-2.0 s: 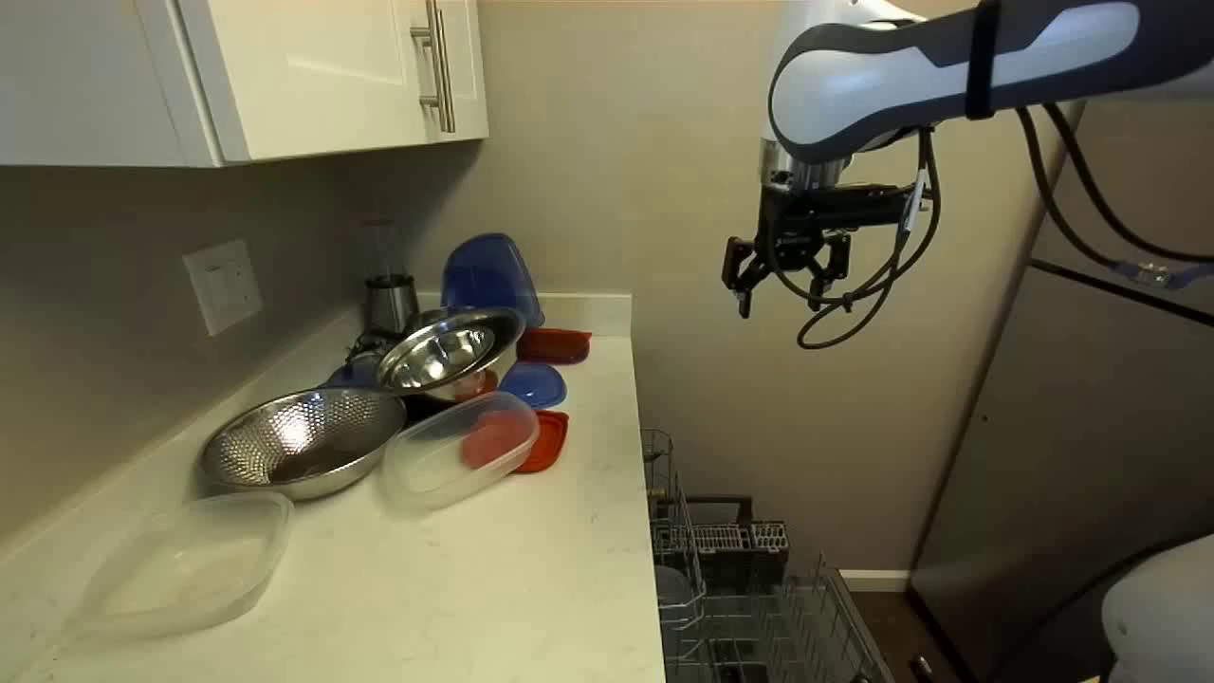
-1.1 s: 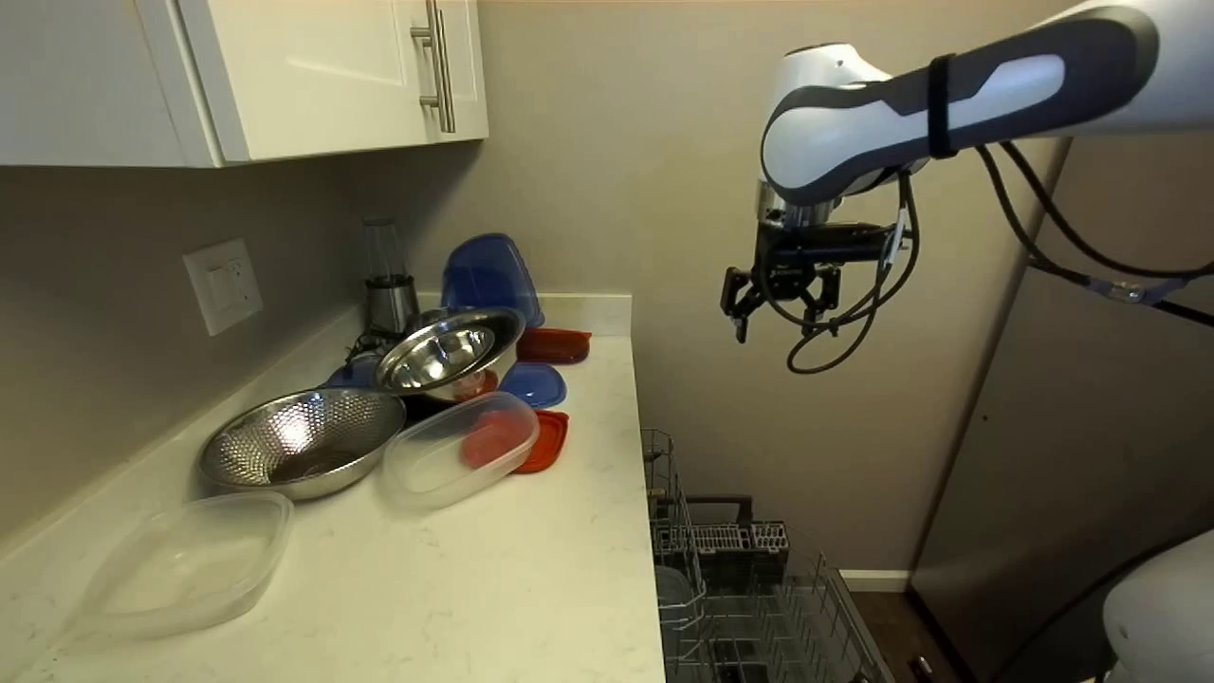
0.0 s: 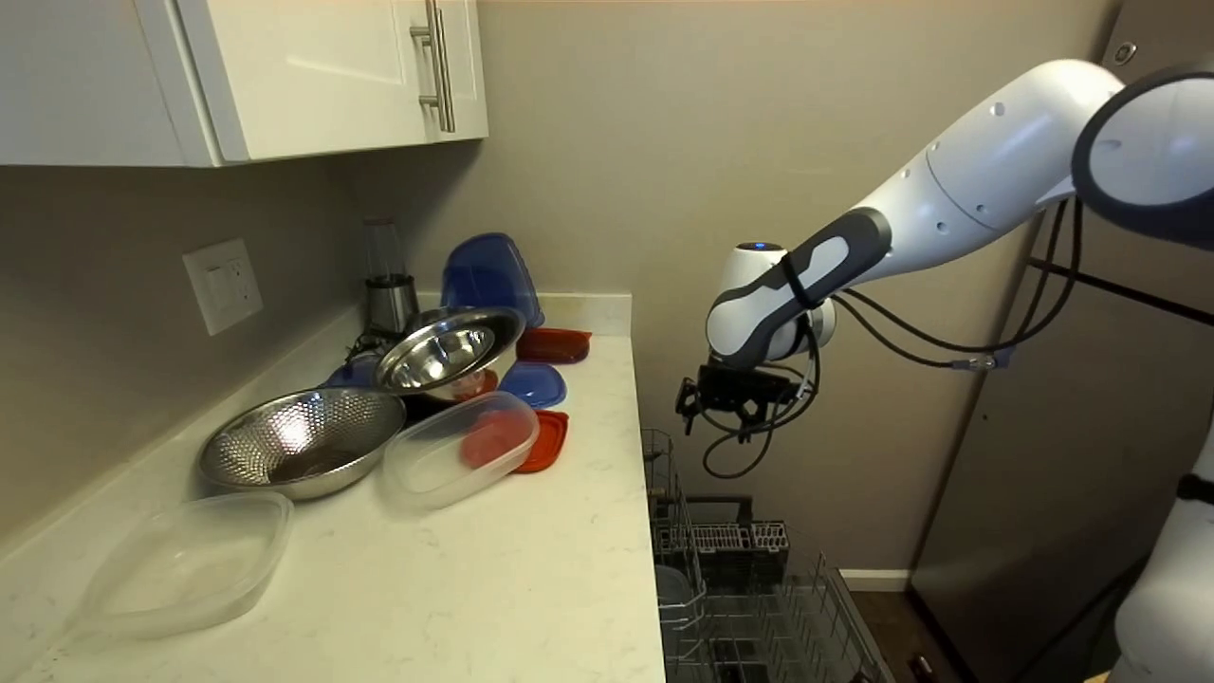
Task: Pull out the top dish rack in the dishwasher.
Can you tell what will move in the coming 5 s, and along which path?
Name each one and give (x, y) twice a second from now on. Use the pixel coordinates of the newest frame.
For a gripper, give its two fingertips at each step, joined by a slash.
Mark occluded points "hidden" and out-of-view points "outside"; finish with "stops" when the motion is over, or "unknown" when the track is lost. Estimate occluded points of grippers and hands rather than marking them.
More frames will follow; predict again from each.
top wire dish rack: (607, 550) (607, 550) (607, 550) (607, 550) (607, 550) (607, 550) (607, 550) (611, 550) (615, 550) (634, 550) (662, 550)
gripper: (739, 440)/(690, 432) (730, 459)/(684, 448) (722, 466)/(679, 455) (722, 463)/(678, 452) (728, 472)/(684, 462) (722, 495)/(679, 487) (712, 506)/(671, 500) (713, 509)/(673, 503) (726, 516)/(686, 511) (745, 516)/(705, 513) (777, 516)/(736, 516)

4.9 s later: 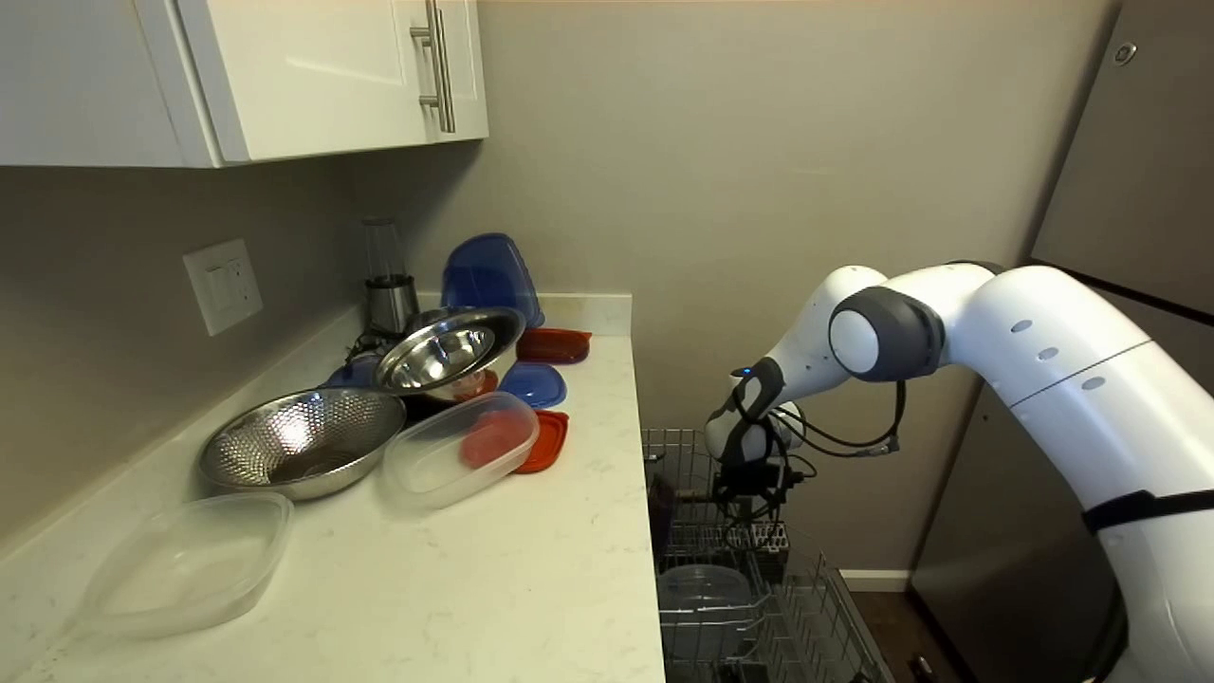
top wire dish rack: (656, 550) (679, 550) (702, 550) (716, 550) (725, 550) (739, 550) stops
gripper: (768, 517)/(728, 515) (795, 515)/(755, 517) (818, 515)/(778, 519) (834, 516)/(793, 520) (841, 517)/(800, 520) (855, 517)/(813, 520) (853, 515)/(812, 518) (819, 511)/(781, 514) (818, 500)/(781, 503) (817, 487)/(779, 491) (803, 474)/(764, 478)

